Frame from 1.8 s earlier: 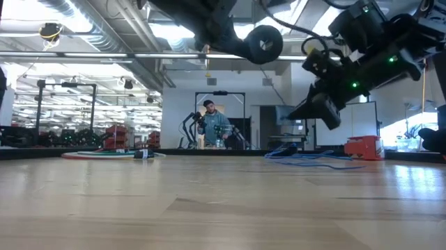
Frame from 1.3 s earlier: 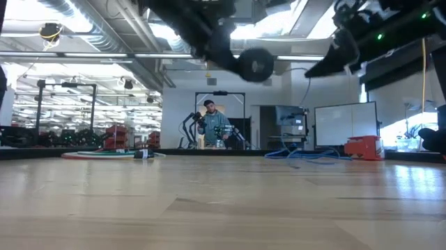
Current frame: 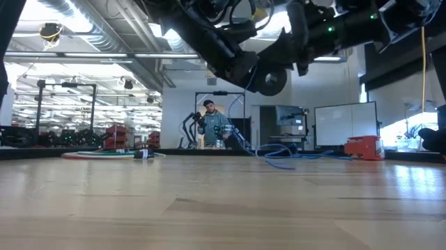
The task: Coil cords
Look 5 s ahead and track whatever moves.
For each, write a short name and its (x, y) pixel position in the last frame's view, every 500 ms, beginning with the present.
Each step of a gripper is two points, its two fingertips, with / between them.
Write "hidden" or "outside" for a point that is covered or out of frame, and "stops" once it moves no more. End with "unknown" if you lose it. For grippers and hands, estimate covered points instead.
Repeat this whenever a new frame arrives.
black spool: (268, 78) (270, 65) (270, 53) (269, 51) (270, 50) (268, 54) (266, 64) (265, 76) (266, 79) (267, 77) (268, 75)
blue cord: (254, 135) (256, 133) (267, 132) (271, 132) (272, 132) (274, 133) (276, 130) (275, 125) (270, 131) (264, 136) (262, 136)
robot's left gripper: (255, 89)/(255, 89) (261, 79)/(261, 79) (256, 72)/(256, 72) (257, 69)/(257, 69) (258, 68)/(258, 68) (257, 68)/(258, 68) (248, 79)/(248, 79) (249, 96)/(249, 96) (253, 92)/(253, 92) (255, 91)/(255, 91) (259, 86)/(259, 86)
robot's right gripper: (252, 62)/(252, 62) (261, 93)/(261, 93) (285, 97)/(287, 97) (300, 110)/(301, 109) (272, 127)/(273, 123) (271, 123)/(271, 122) (294, 113)/(294, 113) (288, 54)/(288, 54) (281, 49)/(281, 50) (259, 50)/(259, 50) (258, 73)/(258, 73)

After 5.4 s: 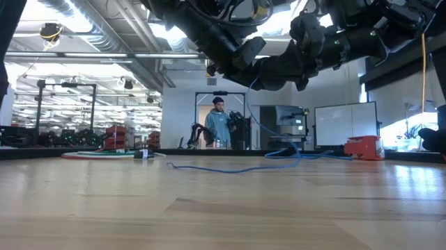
black spool: (269, 74) (272, 67) (272, 63) (271, 63) (272, 60) (281, 42) (266, 55) (254, 65) (249, 70) stops
blue cord: (259, 136) (269, 129) (271, 125) (273, 125) (270, 124) (266, 117) (264, 122) (262, 124) (255, 125) (248, 129) (249, 129)
robot's left gripper: (261, 84)/(261, 84) (264, 81)/(264, 81) (264, 81)/(264, 81) (263, 81)/(263, 81) (264, 80)/(264, 80) (277, 61)/(277, 61) (263, 63)/(263, 63) (240, 85)/(240, 85) stops
robot's right gripper: (259, 75)/(259, 76) (260, 78)/(261, 84) (276, 77)/(275, 82) (284, 77)/(281, 82) (280, 75)/(279, 76) (268, 90)/(267, 91) (273, 100)/(273, 100) (278, 100)/(278, 100) (280, 83)/(280, 83) (289, 100)/(290, 100) (283, 130)/(283, 128)

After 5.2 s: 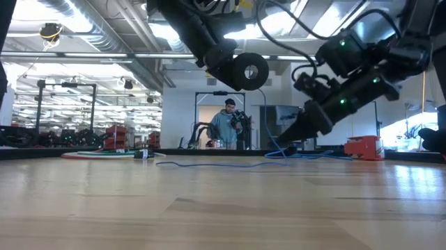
black spool: (249, 72) (250, 71) (248, 73) (244, 80) (245, 87) (257, 75) (259, 65) (256, 62) stops
blue cord: (249, 129) (249, 129) (253, 128) (257, 121) (248, 111) (240, 115) (243, 117) (242, 117) (237, 117) (240, 116) (242, 116)
robot's left gripper: (239, 88)/(239, 88) (239, 87)/(239, 87) (237, 89)/(237, 89) (232, 98)/(232, 98) (236, 100)/(236, 100) (247, 96)/(247, 96) (251, 80)/(251, 80) (244, 82)/(244, 82) (244, 82)/(244, 82) (248, 78)/(248, 78) (248, 78)/(248, 78)
robot's right gripper: (277, 140)/(280, 139) (271, 138)/(275, 138) (273, 140)/(273, 140) (282, 89)/(282, 89) (266, 64)/(266, 64) (242, 81)/(242, 81) (253, 102)/(253, 102) (266, 105)/(266, 105) (287, 114)/(286, 117) (258, 140)/(259, 138) (249, 146)/(250, 145)

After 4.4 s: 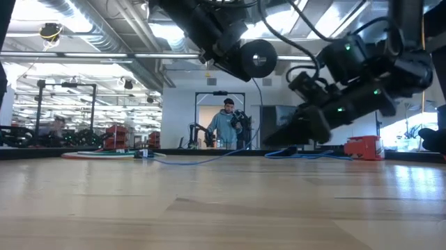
black spool: (258, 59) (258, 59) (248, 61) (241, 74) (246, 80) (246, 84) (249, 80) (256, 73) (261, 68) (261, 70) (265, 68)
blue cord: (240, 116) (241, 116) (245, 117) (255, 109) (253, 98) (251, 96) (243, 89) (241, 76) (258, 62) (269, 62) (277, 68)
robot's left gripper: (248, 78)/(248, 78) (248, 78)/(248, 78) (243, 79)/(243, 79) (227, 95)/(227, 95) (236, 101)/(237, 101) (234, 103)/(234, 103) (240, 98)/(240, 98) (253, 90)/(253, 90) stops
robot's right gripper: (264, 143)/(265, 140) (247, 141)/(248, 139) (262, 146)/(262, 146) (285, 92)/(285, 92) (274, 55)/(274, 55) (274, 80)/(274, 80) (257, 52)/(257, 52) (242, 53)/(241, 53) (238, 43)/(238, 46) (243, 30)/(240, 41) (253, 46)/(251, 55)

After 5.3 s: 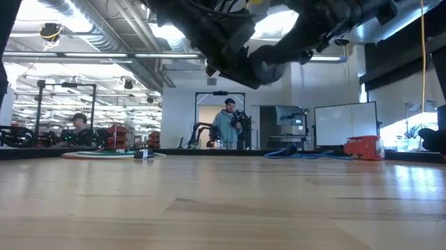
black spool: (267, 64) (260, 70) (258, 71) (259, 70) (259, 71) (259, 71) (256, 72) (250, 78) (246, 84) (243, 85) (246, 81)
blue cord: (271, 74) (258, 106) (254, 120) (255, 120) (254, 120) (256, 120) (272, 116) (285, 100) (291, 89) (286, 71) (277, 67)
robot's left gripper: (257, 85)/(257, 85) (248, 92)/(248, 92) (246, 92)/(246, 92) (246, 91)/(247, 91) (246, 91)/(246, 91) (246, 91)/(246, 91) (246, 91)/(246, 91) (242, 95)/(243, 95) (231, 105)/(231, 105) (227, 102)/(227, 102) (238, 97)/(238, 97)
robot's right gripper: (268, 56)/(267, 62) (316, 95)/(313, 97) (295, 114)/(294, 114) (264, 144)/(264, 144) (250, 160)/(251, 161) (250, 161)/(251, 162) (265, 161)/(265, 161) (295, 110)/(295, 110) (300, 86)/(301, 86) (307, 59)/(307, 59) (281, 49)/(281, 49)

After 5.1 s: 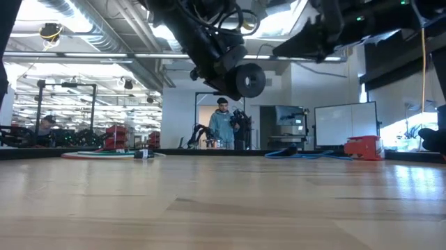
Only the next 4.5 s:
black spool: (247, 81) (252, 75) (256, 70) (261, 65) (254, 67) (252, 69) (252, 71) (251, 72) (250, 74) (247, 76)
blue cord: (275, 67) (263, 76) (265, 81) (266, 86) (275, 92) (275, 83) (265, 89) (256, 96) (249, 101) (248, 102)
robot's left gripper: (238, 97)/(238, 97) (242, 93)/(242, 93) (248, 89)/(248, 89) (252, 84)/(252, 84) (244, 82)/(244, 82) (240, 88)/(240, 88) (237, 91)/(237, 91) stops
robot's right gripper: (274, 53)/(274, 53) (242, 66)/(242, 66) (241, 66)/(241, 66) (247, 100)/(247, 100) (274, 119)/(274, 119) (276, 95)/(276, 95) (281, 95)/(283, 93) (276, 118)/(277, 116) (253, 142)/(255, 139) (264, 136)/(264, 136)

